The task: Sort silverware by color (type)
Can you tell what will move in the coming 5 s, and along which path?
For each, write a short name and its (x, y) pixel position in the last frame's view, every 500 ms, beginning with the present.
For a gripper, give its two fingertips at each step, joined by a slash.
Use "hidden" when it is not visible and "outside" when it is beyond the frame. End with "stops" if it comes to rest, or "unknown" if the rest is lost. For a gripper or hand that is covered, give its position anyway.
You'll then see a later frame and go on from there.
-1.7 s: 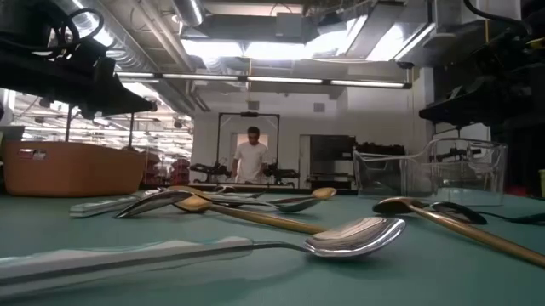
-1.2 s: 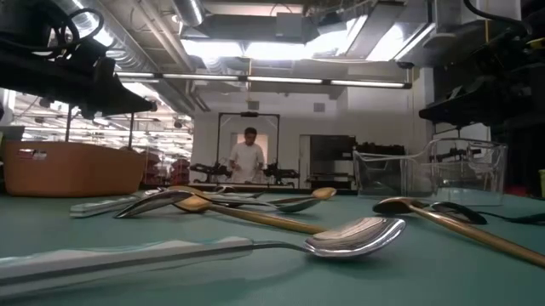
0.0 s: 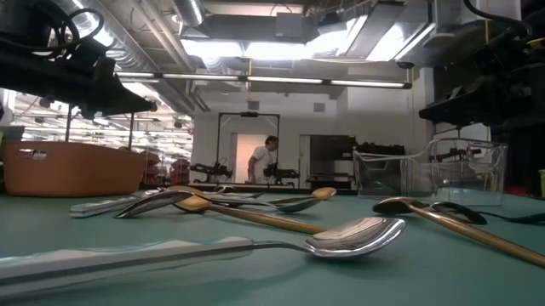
robot's left gripper: (151, 108)/(152, 107) (151, 97)/(149, 95) stops
robot's right gripper: (428, 117)/(420, 119) (428, 116)/(420, 118) (426, 111)/(420, 116) (426, 107)/(417, 120) (425, 78)/(414, 100) (408, 35)/(400, 60) (369, 33)/(366, 59) (359, 103)/(367, 123) (369, 161)/(386, 173) (386, 190)/(407, 198) (396, 197)/(417, 202)

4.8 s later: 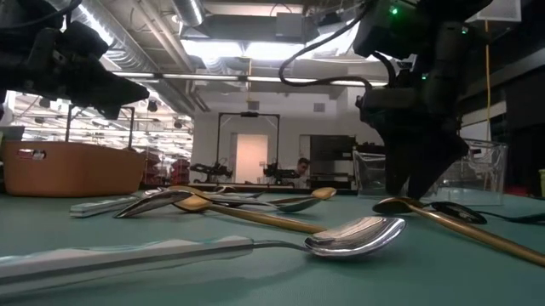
black plastic spoon: (439, 209) (439, 209) (439, 209) (439, 209) (439, 209) (438, 209) (437, 208) (437, 207) (431, 194) (416, 164) (401, 134)
robot's right gripper: (390, 195)/(411, 201) (397, 198)/(419, 202) (393, 196)/(415, 202) (394, 211)/(417, 214) (395, 212)/(418, 215) (401, 213)/(416, 215) (403, 213)/(409, 214) (403, 212)/(403, 212) (399, 211)/(399, 211) (384, 204)/(384, 204) (371, 142)/(371, 142)

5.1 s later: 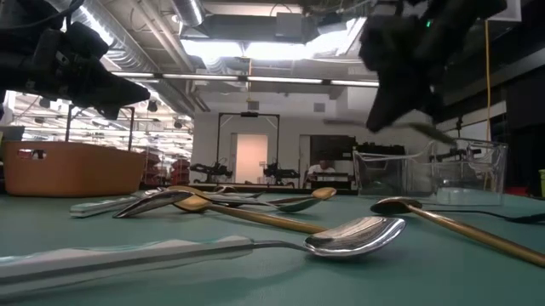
black plastic spoon: (399, 128) (406, 101) (413, 75) (421, 49) (422, 86) (423, 122) (423, 154) (423, 169) (423, 184) (424, 191) (425, 193)
robot's right gripper: (370, 125)/(370, 125) (378, 54)/(378, 54) (400, 38)/(400, 38) (398, 47)/(398, 47) (402, 92)/(402, 92) (412, 135)/(412, 135) (410, 159)/(410, 159) (408, 177)/(408, 177) (410, 189)/(410, 189) (412, 195)/(412, 195) (412, 195)/(412, 195)

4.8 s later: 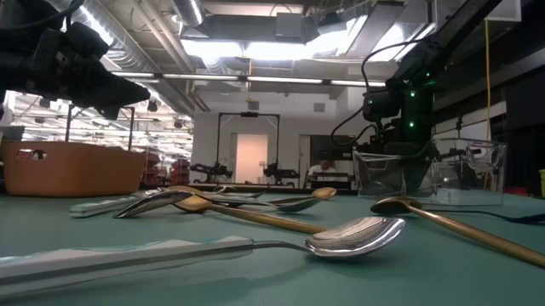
robot's right gripper: (412, 195)/(412, 195) (412, 195)/(413, 195) (411, 195)/(414, 194) (412, 193)/(414, 193) (419, 165)/(421, 164) (422, 128)/(425, 129) (409, 99)/(410, 102) (418, 76)/(418, 81) (437, 75)/(436, 81) (458, 127)/(459, 129) (472, 173)/(474, 173)

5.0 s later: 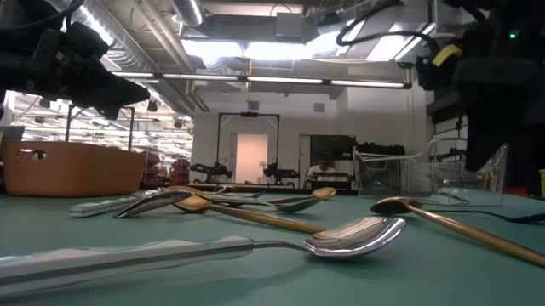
black plastic fork: (497, 216) (497, 216) (497, 216) (497, 216) (497, 216) (496, 216) (490, 199) (475, 157) (460, 116) (436, 38) (433, 4)
robot's right gripper: (472, 173)/(474, 173) (478, 197)/(479, 195) (479, 203)/(480, 200) (477, 206)/(478, 203) (478, 223)/(480, 221) (478, 223)/(479, 222) (478, 219)/(478, 219) (456, 178)/(456, 178) (442, 115)/(442, 115) (418, 34)/(418, 34) (422, 4)/(422, 4)

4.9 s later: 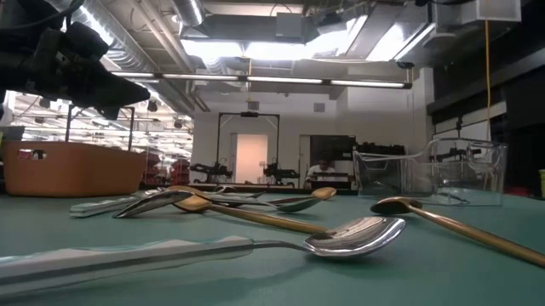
black plastic fork: (433, 3) (432, 9) (430, 41) (429, 73) (427, 105) (430, 143) (429, 162) (430, 178) (436, 188) (437, 190) (435, 192)
robot's right gripper: (420, 5)/(420, 5) (416, 14)/(416, 14) (418, 38)/(418, 38) (425, 54)/(425, 54) (416, 112)/(416, 112) (420, 149)/(420, 149) (419, 165)/(419, 165) (421, 182)/(421, 182) (431, 192)/(431, 192) stops

